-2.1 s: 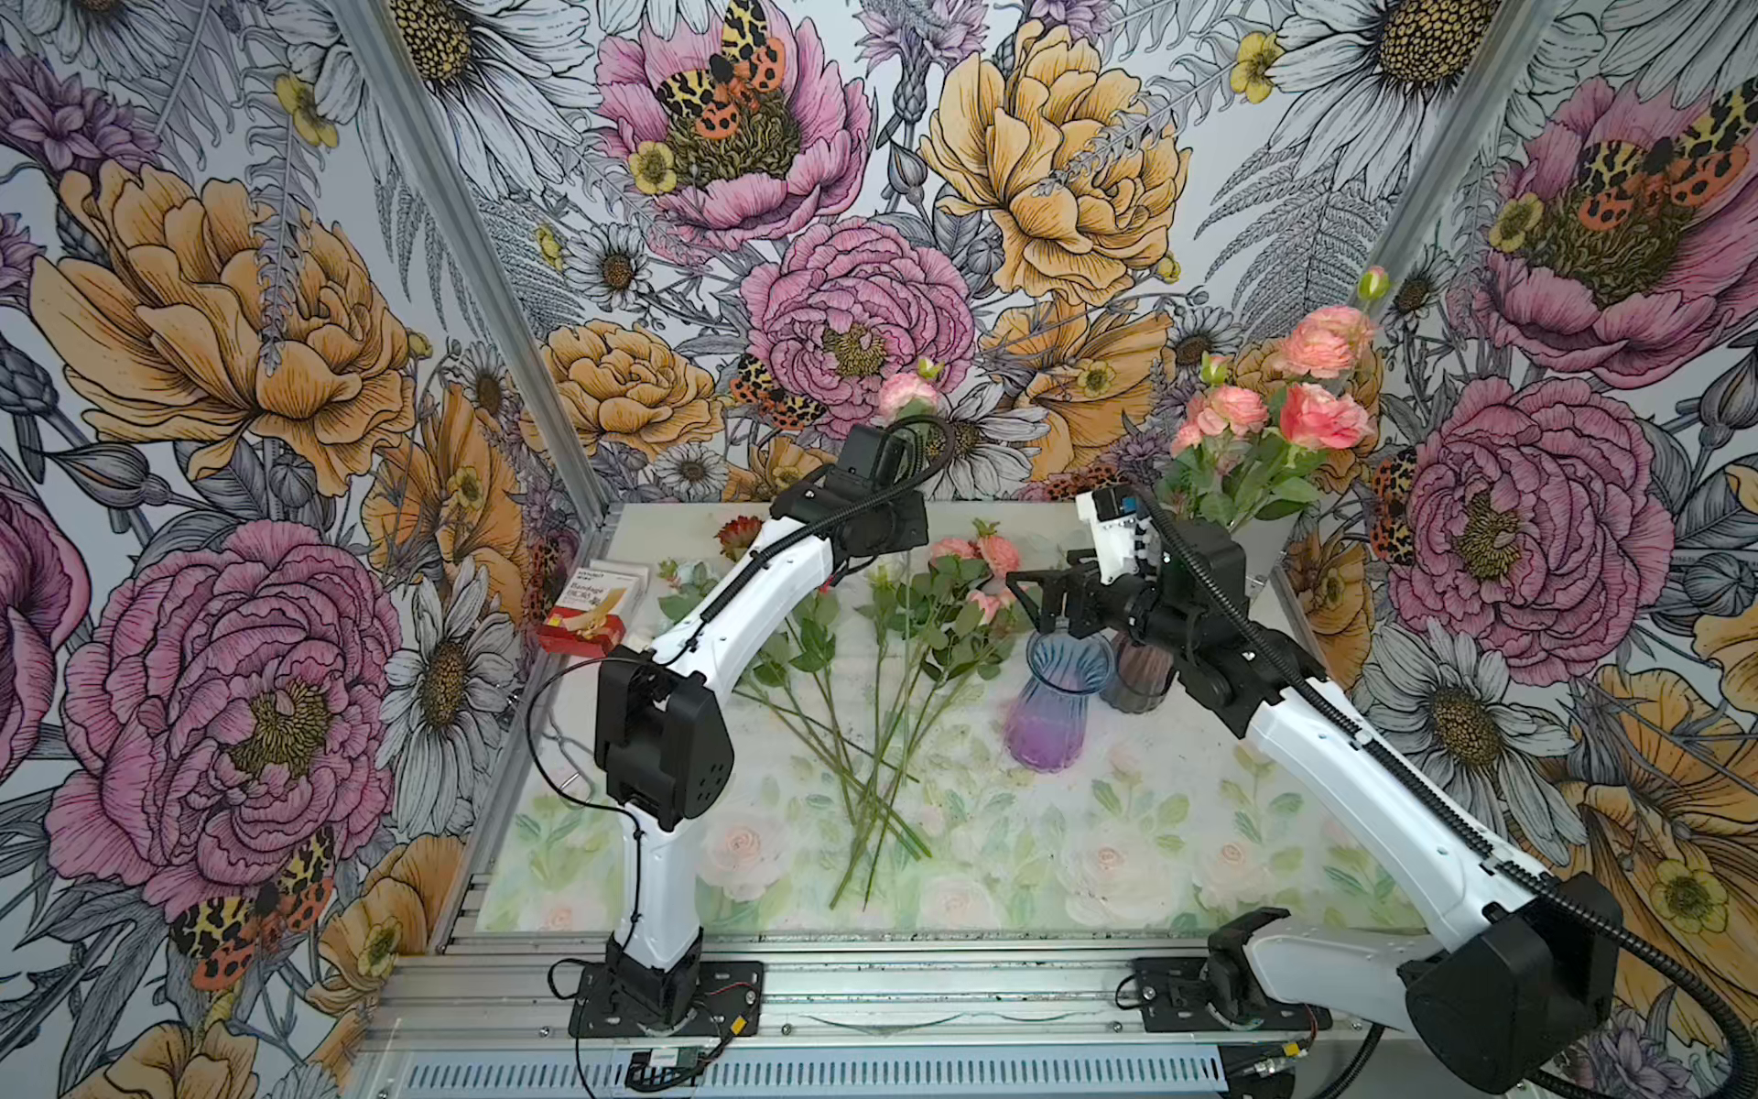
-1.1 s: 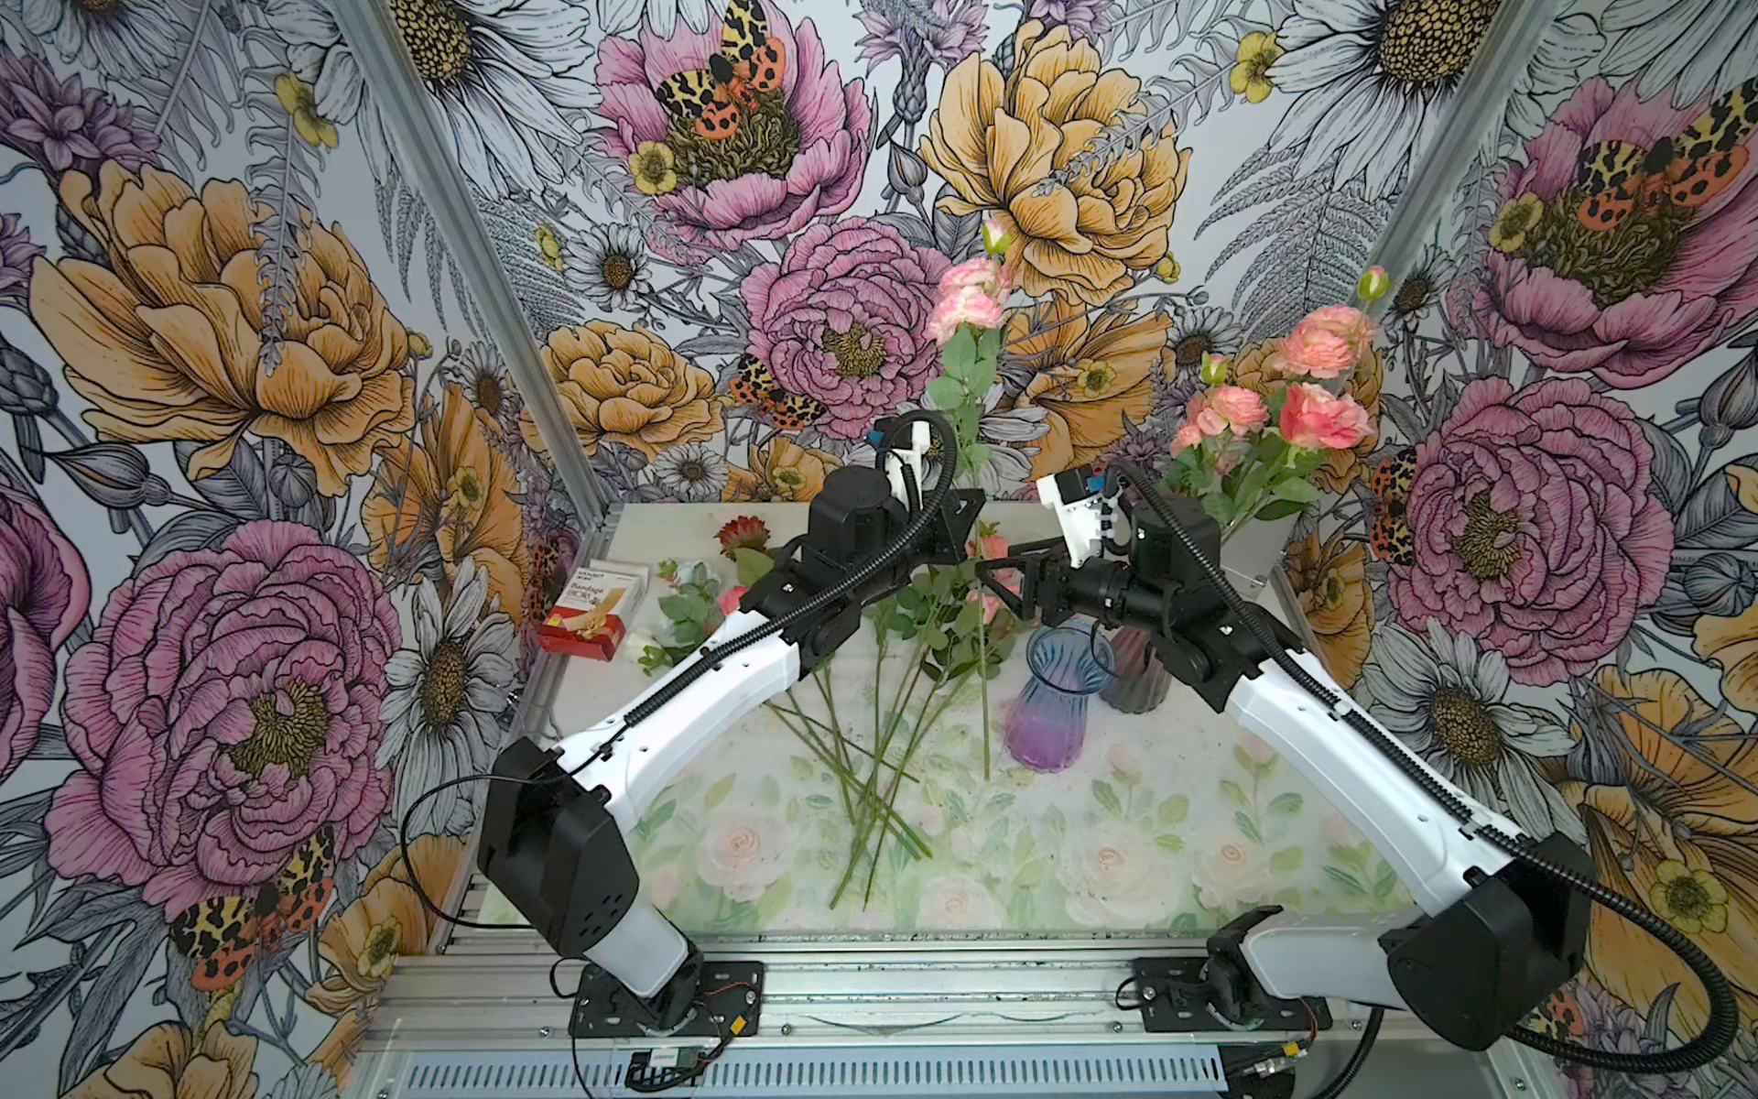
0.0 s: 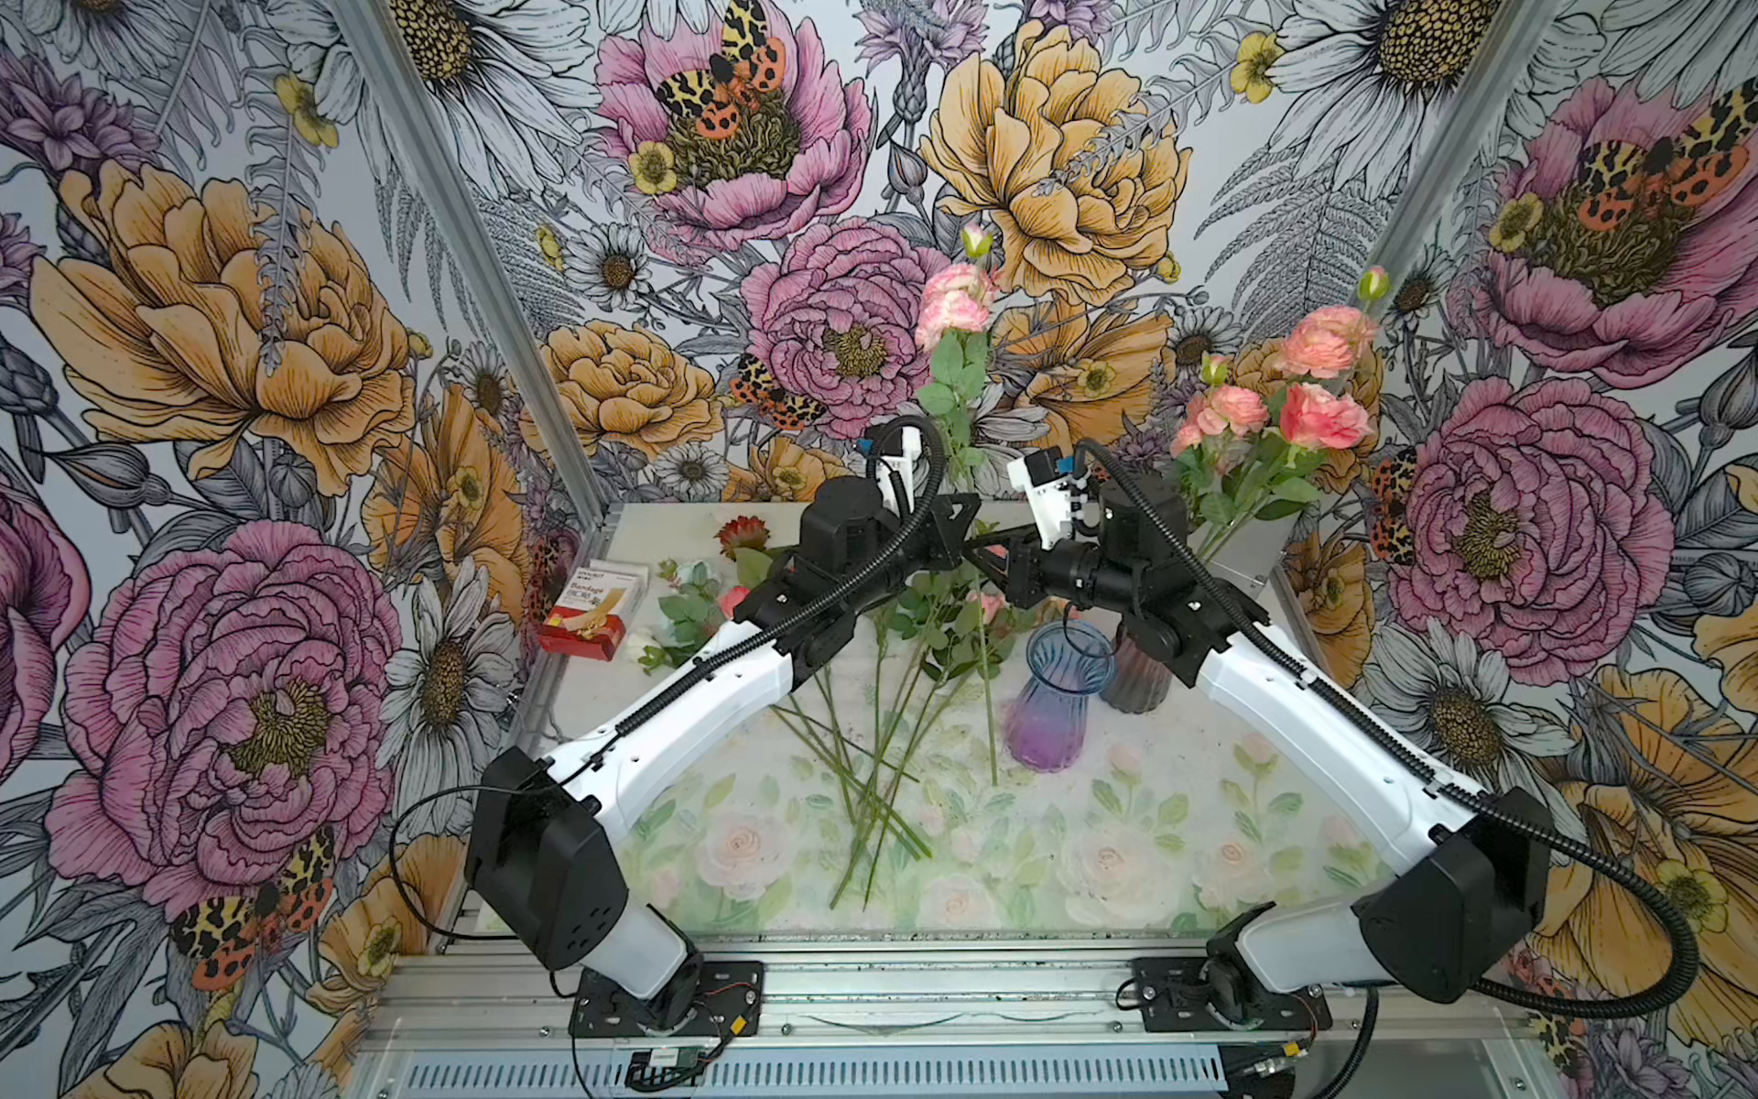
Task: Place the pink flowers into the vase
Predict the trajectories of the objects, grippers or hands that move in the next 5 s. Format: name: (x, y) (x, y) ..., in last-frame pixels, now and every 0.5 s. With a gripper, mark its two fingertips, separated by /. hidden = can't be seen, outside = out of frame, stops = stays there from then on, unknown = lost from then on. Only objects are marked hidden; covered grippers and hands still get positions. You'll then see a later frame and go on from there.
pale pink flower stem: (964, 459) (960, 455) (1031, 350) (1231, 231) (1263, 254) (1247, 338) (1230, 392) (1212, 436) (1184, 445) stops
left gripper: (961, 500)/(978, 500) (924, 477)/(966, 478) (909, 480)/(973, 485) (956, 528)/(1024, 536) (999, 563)/(1056, 574) (1016, 571)/(1069, 582) (1011, 569)/(1064, 579) (1002, 567)/(1054, 575) (974, 568)/(1026, 576) (914, 588)/(964, 595) (896, 664)/(943, 670)
right gripper: (964, 541)/(975, 555) (966, 539)/(973, 549) (1013, 481)/(1018, 489) (1161, 395)/(1166, 403) (1211, 401)/(1217, 409) (1201, 464)/(1206, 472) (1185, 503)/(1191, 512) (1168, 535)/(1176, 543) (1156, 537)/(1162, 567) (1125, 534)/(1135, 587) (1056, 521)/(1081, 587)

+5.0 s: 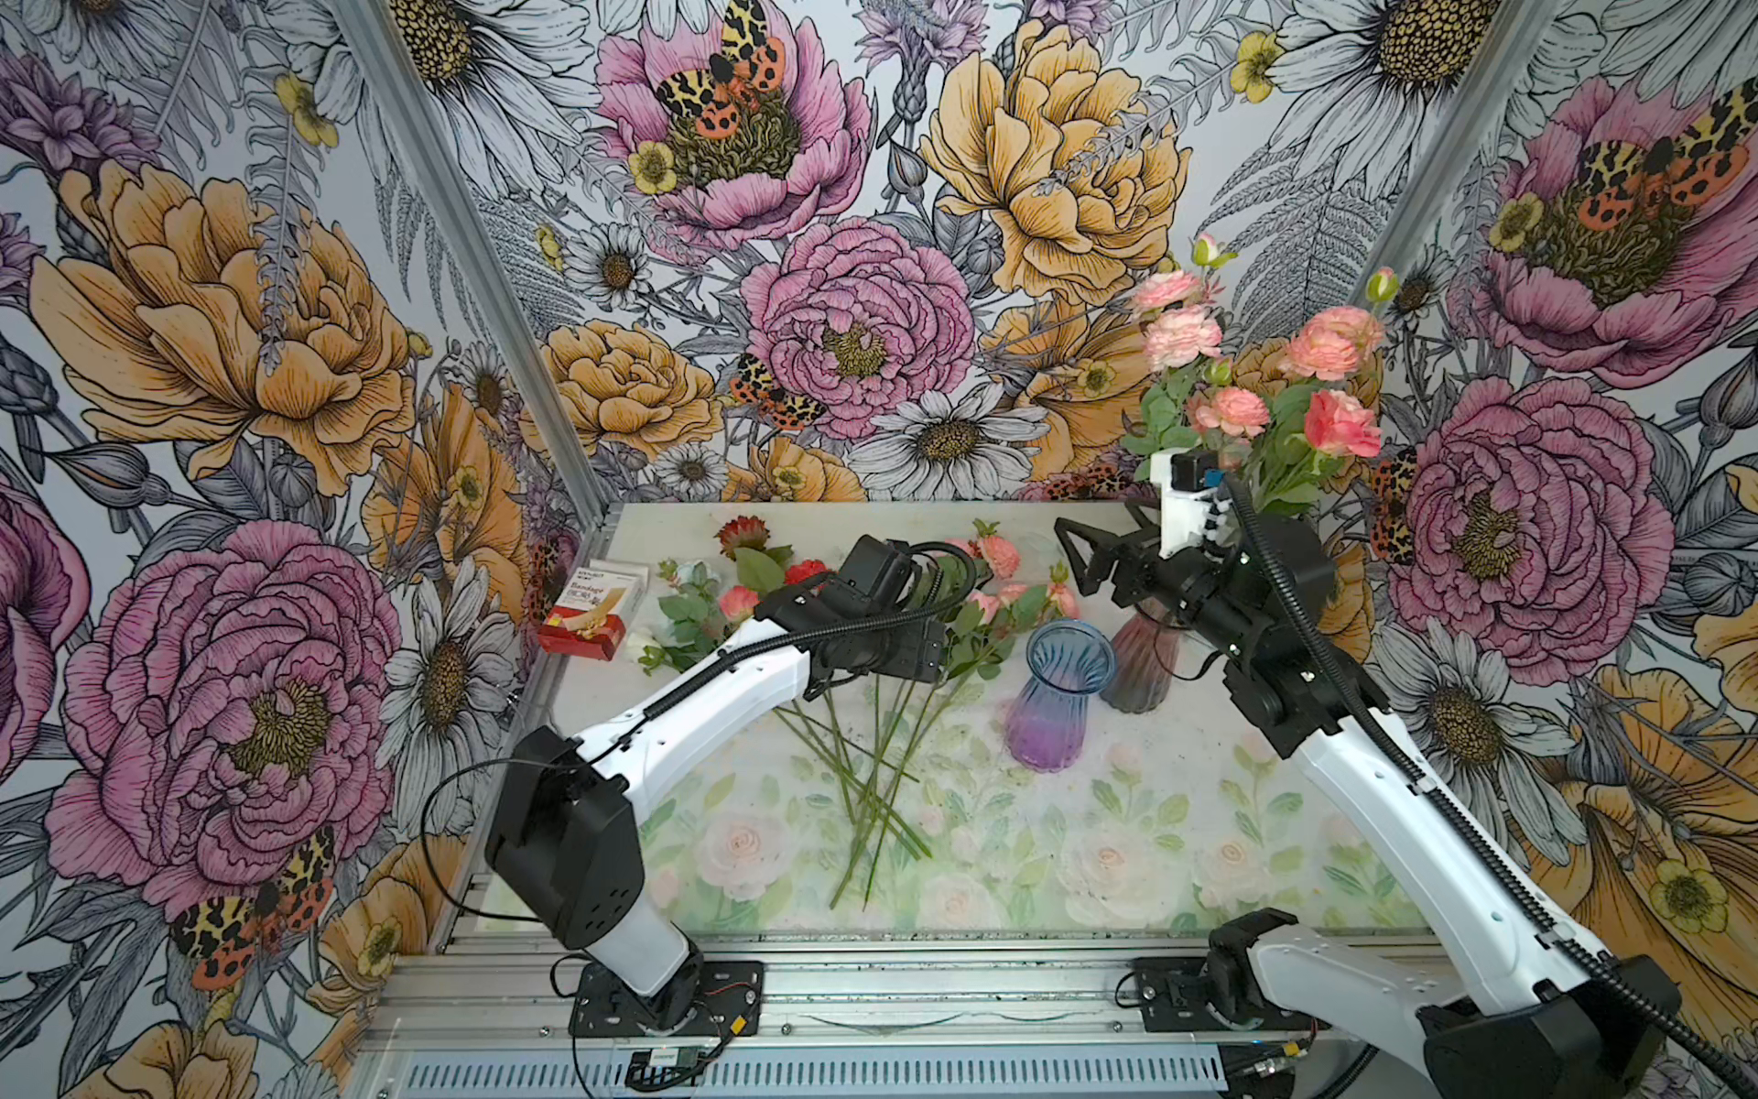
coral pink flower spray with bud: (961, 687) (961, 687) (961, 687) (961, 687) (958, 684) (950, 679) (942, 608) (937, 525) (967, 483) (996, 469) (999, 471)
left gripper: (896, 662)/(942, 668) (905, 694)/(951, 701) (911, 706)/(956, 714) (915, 703)/(950, 710) (919, 703)/(941, 708) (923, 703)/(934, 706) (912, 646)/(923, 648) (909, 598)/(922, 601) (937, 576)/(953, 579) (966, 567)/(982, 570) (970, 568)/(987, 571)
right gripper: (1058, 519)/(1082, 585) (1033, 544)/(1071, 606) (1035, 554)/(1074, 615) (1041, 558)/(1079, 618) (1036, 564)/(1077, 621) (1036, 566)/(1077, 621) (1038, 564)/(1077, 619) (1024, 537)/(1065, 592) (993, 521)/(1036, 574) (973, 517)/(1015, 565) (968, 510)/(989, 535)

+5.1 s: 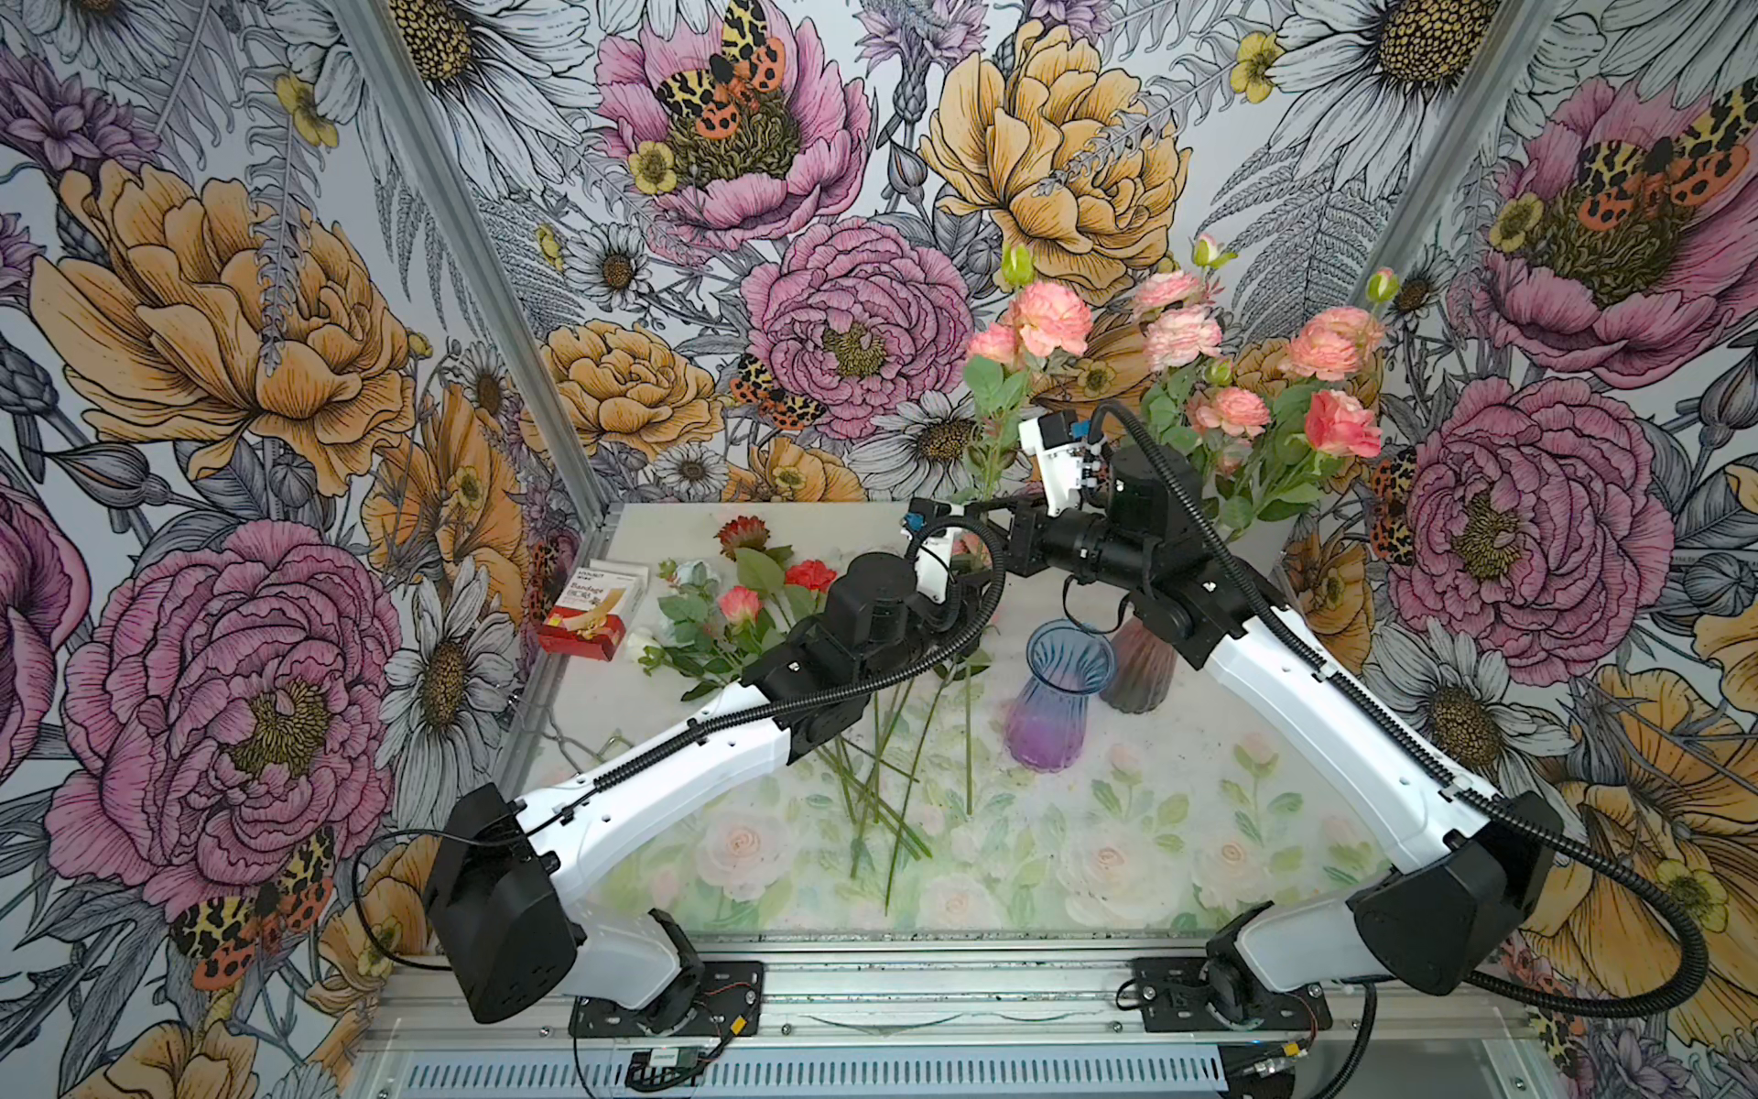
coral pink flower spray with bud: (997, 473) (1115, 396) (1233, 319) (1295, 309) (1242, 386) (1189, 464) (1172, 501) stops
left gripper: (970, 569)/(986, 571) (951, 581)/(982, 588) (933, 594)/(977, 604) (938, 604)/(988, 615) (942, 603)/(992, 613) (946, 602)/(996, 611) (945, 597)/(995, 605) (939, 596)/(989, 604) (919, 594)/(969, 602) (904, 604)/(953, 613) (904, 668)/(951, 674)
right gripper: (967, 508)/(981, 525) (1047, 449)/(1057, 462) (1127, 389)/(1134, 399) (1177, 382)/(1183, 391) (1147, 445)/(1152, 455) (1116, 508)/(1122, 518) (1093, 553)/(1116, 598) (1081, 560)/(1107, 617) (1082, 573)/(1107, 633) (1082, 588)/(1112, 648) (1055, 559)/(1099, 633)

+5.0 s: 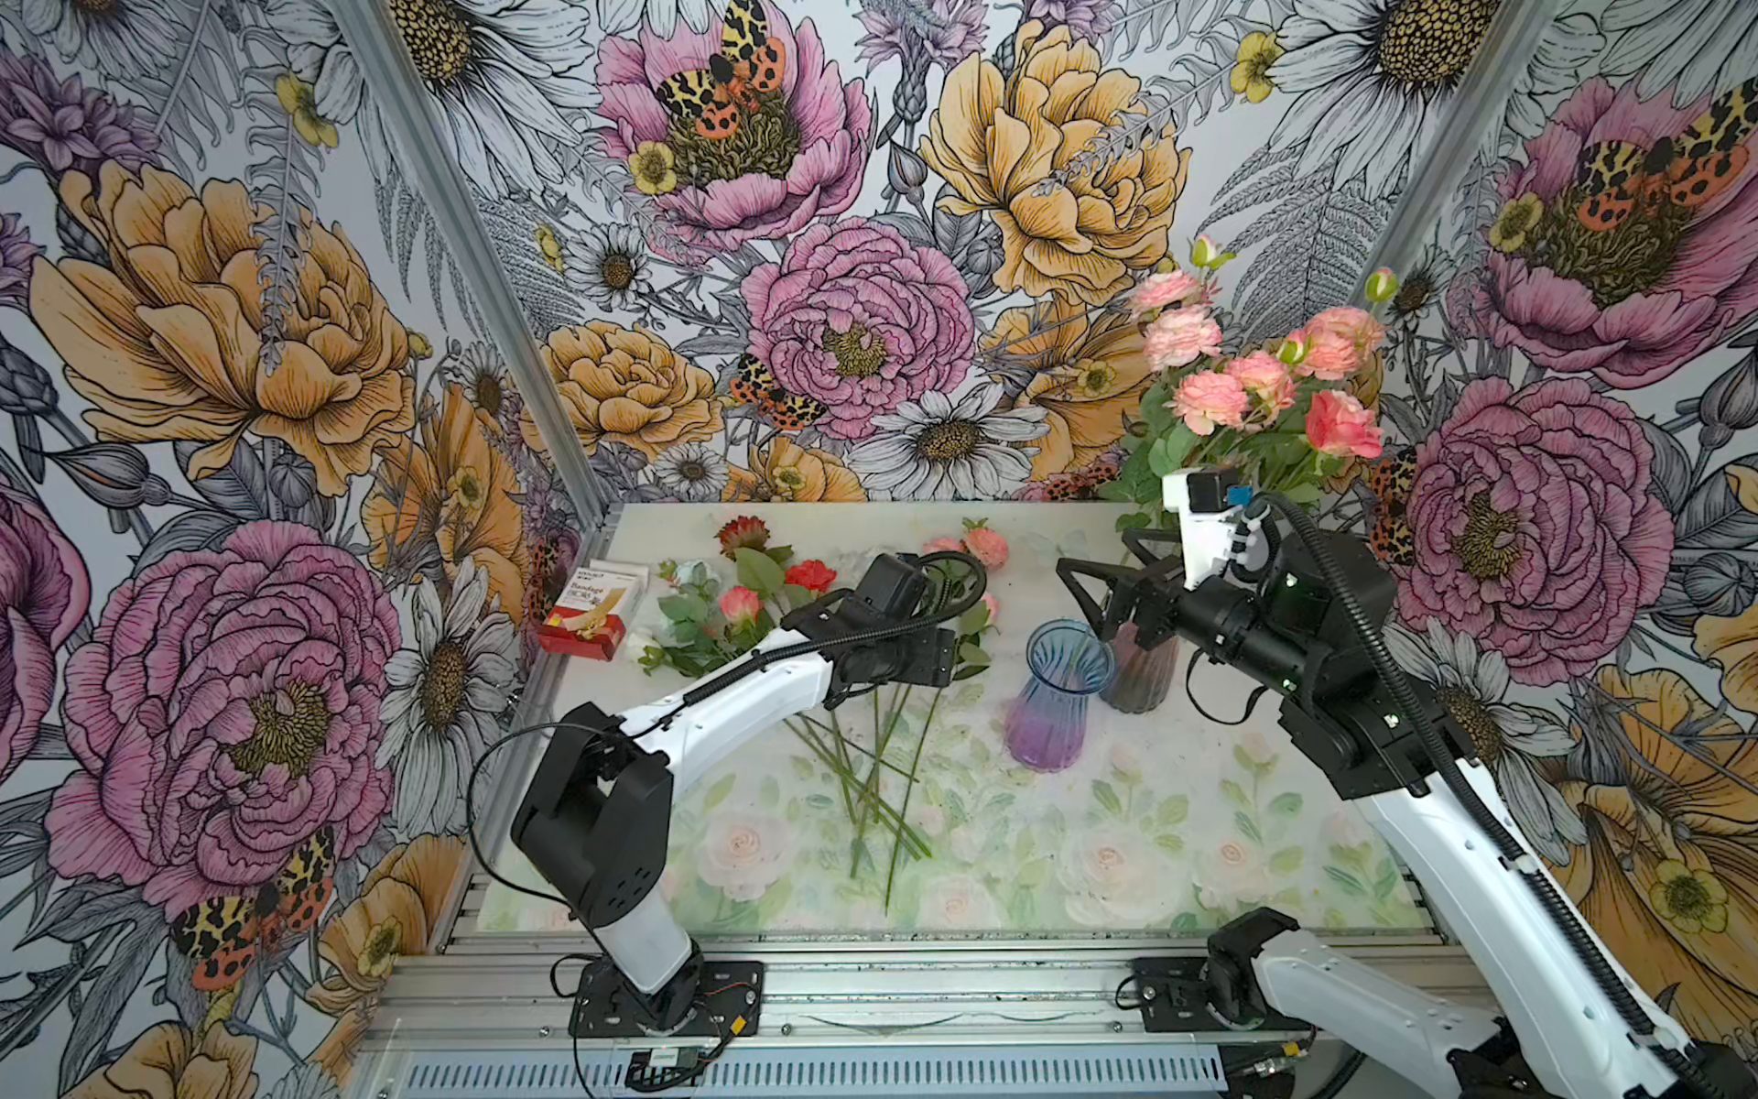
single pink rose: (934, 720) (934, 720) (934, 720) (931, 712) (849, 491) (854, 477) (867, 478) (872, 486) (906, 473) (1000, 407) (1037, 425)
left gripper: (904, 665)/(950, 670) (912, 709)/(957, 714) (912, 706)/(946, 712) (917, 698)/(930, 701) (843, 526)/(857, 526) (853, 515)/(868, 514) (869, 516)/(885, 514) (873, 514)/(898, 512) (841, 518)/(895, 511) (807, 527)/(875, 519) (814, 539)/(880, 532)
right gripper: (1058, 560)/(1102, 635) (1025, 541)/(1072, 608) (1027, 541)/(1074, 610) (1025, 546)/(1072, 613) (999, 554)/(1048, 615) (952, 564)/(1002, 619) (905, 573)/(954, 623) (896, 568)/(918, 592) (908, 554)/(917, 564) (986, 505)/(993, 513) (1022, 512)/(1029, 520)

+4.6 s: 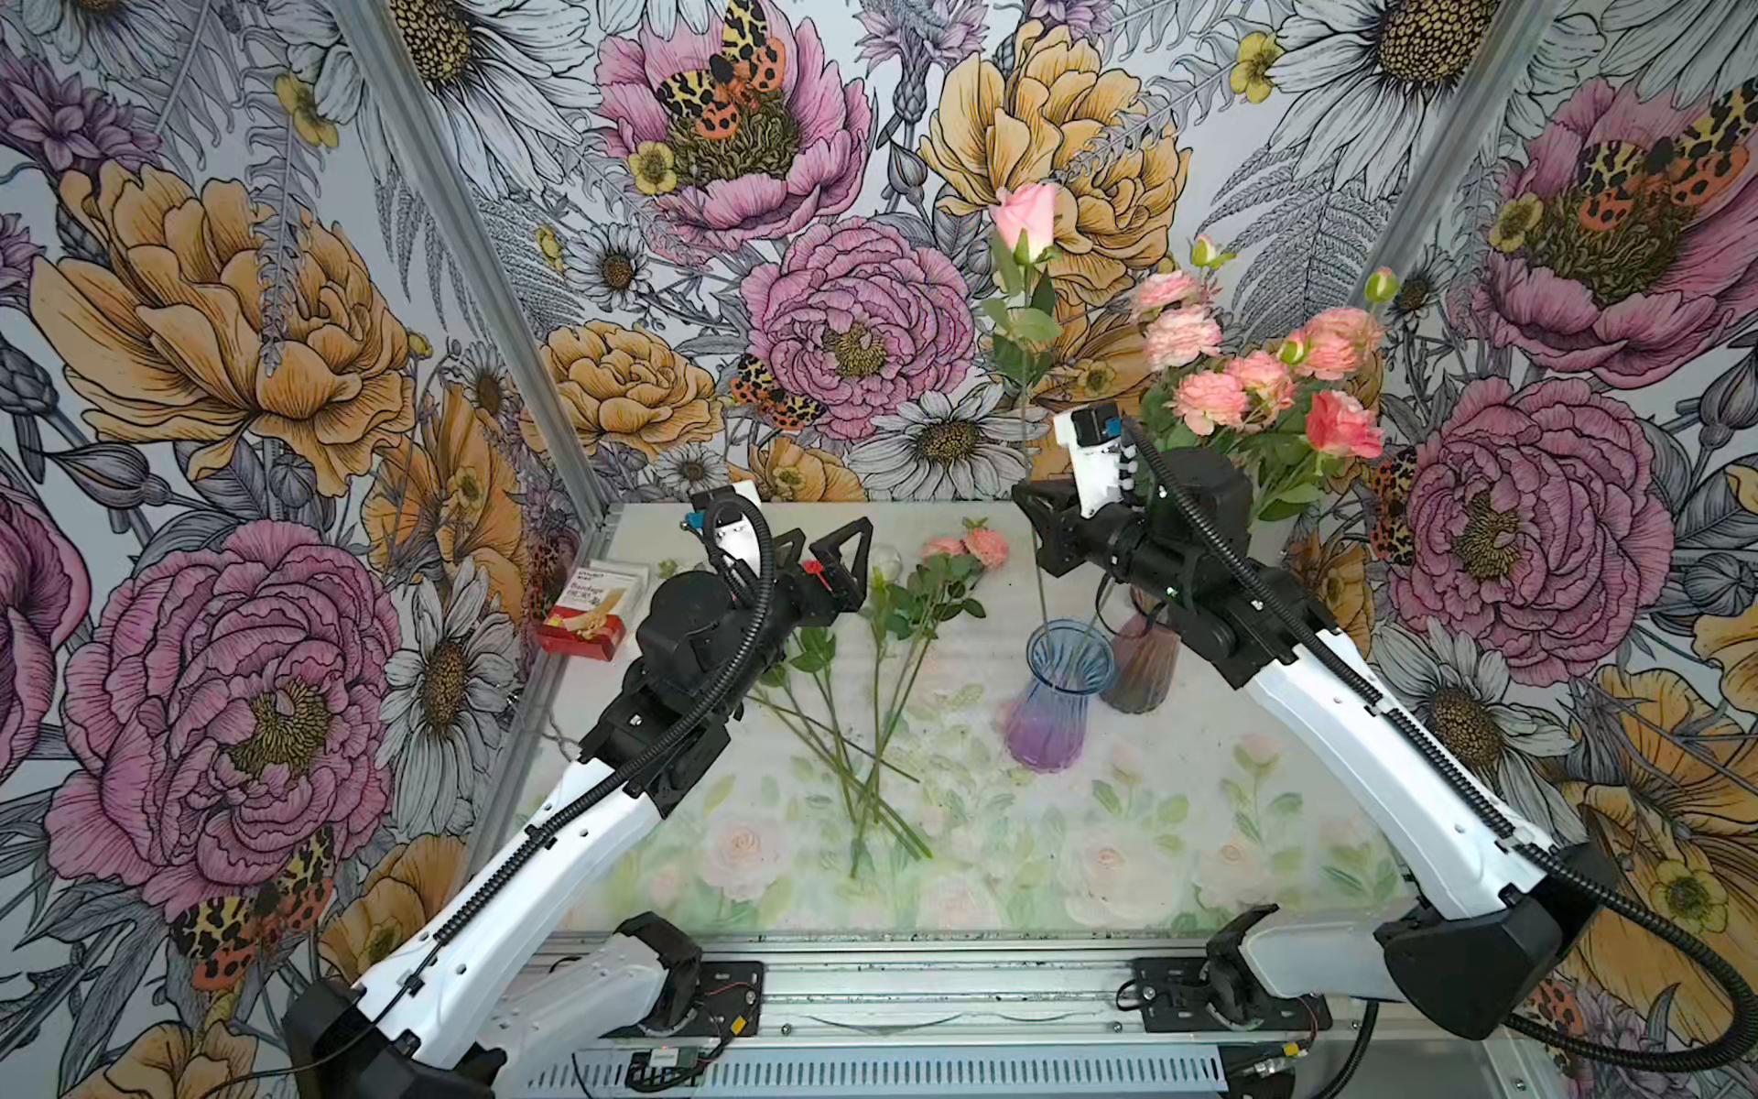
single pink rose: (1030, 385) (1040, 440) (1050, 495) (1064, 540) (1096, 549) stops
two-bloom pink flower stem: (918, 651) (918, 651) (918, 651) (918, 651) (918, 651) (918, 651) (918, 651) (918, 651) (918, 651) (918, 644) (896, 566)
left gripper: (799, 530)/(868, 522) (819, 542)/(884, 536) (839, 554)/(899, 549) (855, 564)/(912, 561) (860, 566)/(915, 566) (872, 609)/(923, 610) (882, 657)/(931, 659) (876, 668)/(920, 670) (890, 668)/(909, 670) (895, 658)/(907, 661) (876, 604)/(887, 607)
right gripper: (1014, 489)/(1019, 497) (1025, 520)/(1033, 529) (1037, 552)/(1047, 560) (1045, 578)/(1058, 595) (1036, 585)/(1058, 646) (1036, 571)/(1060, 641) (1022, 563)/(1058, 635) (983, 580)/(1030, 646) stops

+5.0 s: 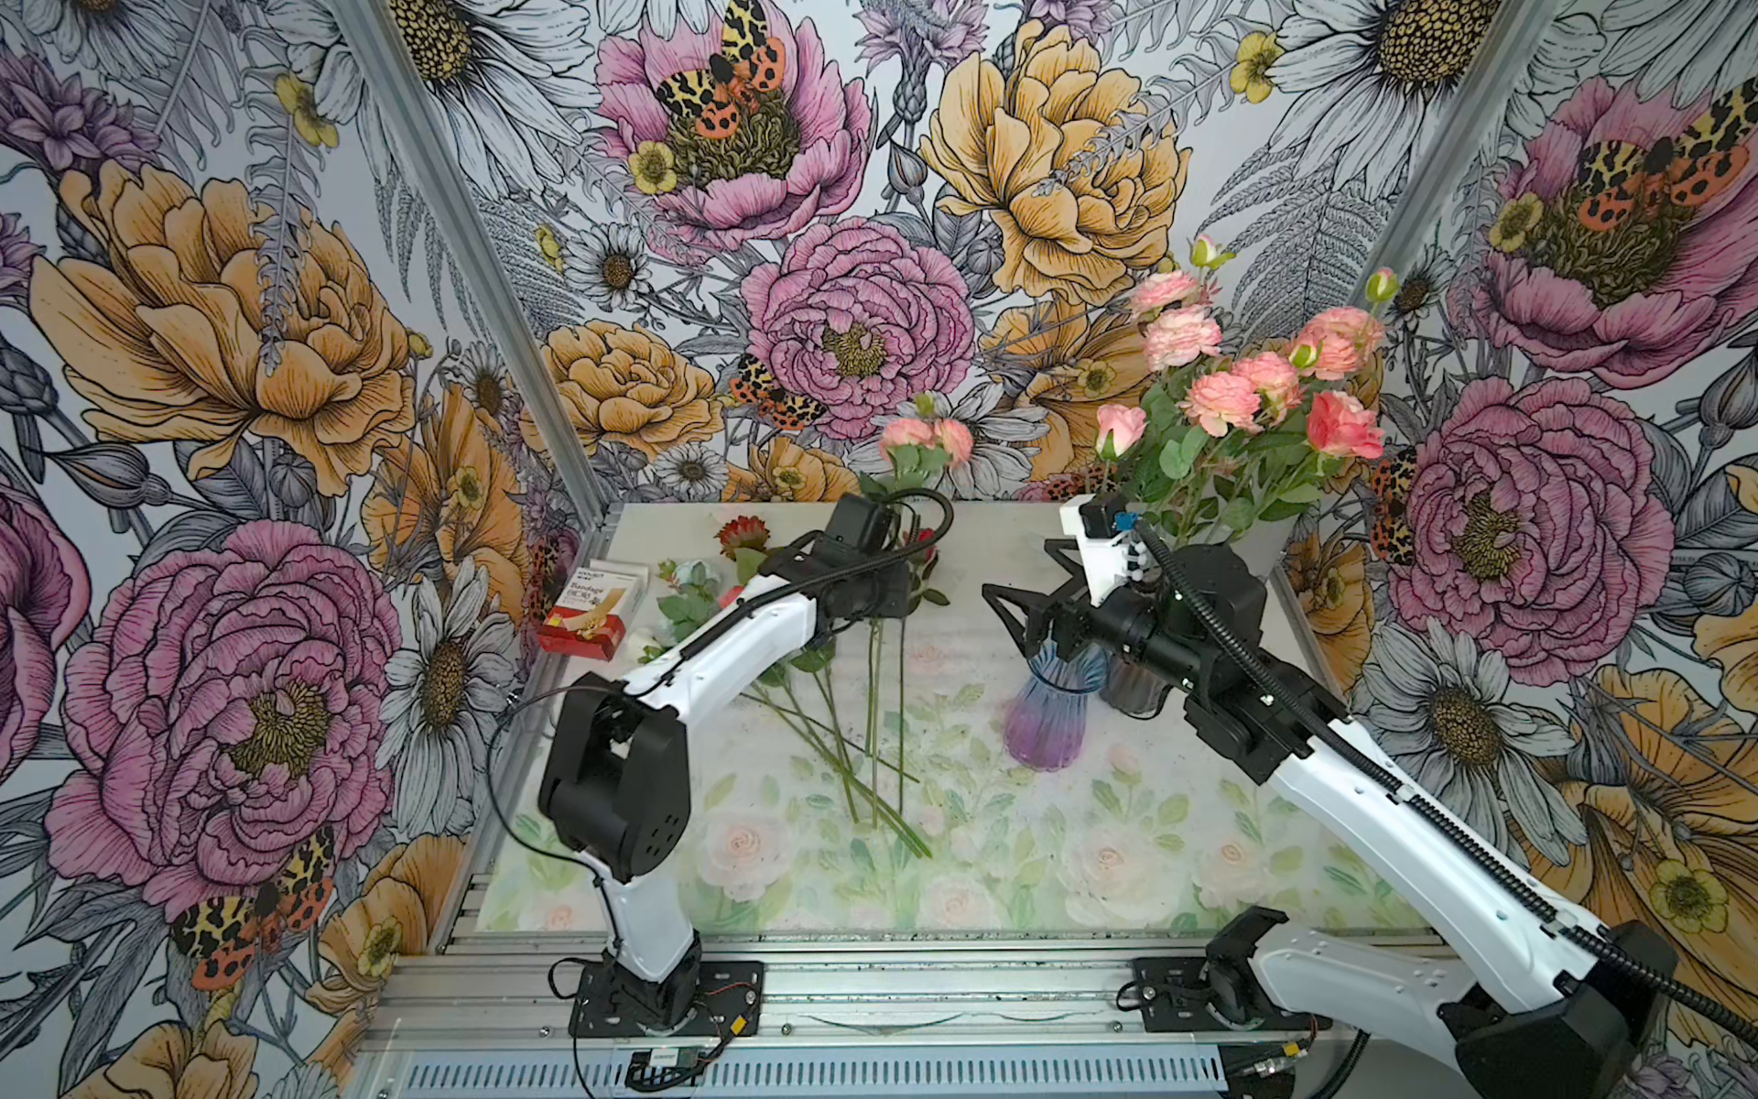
coral pink flower spray with bud: (1184, 503) (1184, 503) (1184, 503) (1184, 503) (1184, 503) (1184, 503) (1184, 503) (1184, 503) (1184, 503) (1154, 511) (1240, 598)
single pink rose: (1096, 549) (1096, 549) (1096, 549) (1096, 549) (1096, 549) (1096, 549) (1096, 549) (1096, 549) (1096, 549) (1086, 553) (1192, 645)
two-bloom pink flower stem: (896, 566) (871, 508) (934, 481) (959, 491) (966, 495) (985, 473) (1036, 418) (1108, 359) (1266, 286) (1244, 359) (1190, 460)
left gripper: (876, 604)/(887, 607) (857, 585)/(871, 585) (915, 577)/(928, 577) (942, 574)/(959, 574) (948, 574)/(968, 575) (936, 584)/(966, 586) (913, 607)/(957, 610) (896, 627)/(951, 631) (898, 632)/(953, 637) (904, 628)/(956, 634) (921, 625)/(972, 634)
right gripper: (983, 588)/(1027, 654) (983, 558)/(1019, 618) (961, 522)/(997, 580) (949, 525)/(989, 580) (948, 525)/(975, 563) (963, 508)/(973, 524) (1002, 467)/(1009, 480) (1055, 424)/(1061, 435) (1167, 371)/(1173, 382) (1158, 437)/(1164, 448) (1115, 519)/(1125, 535)

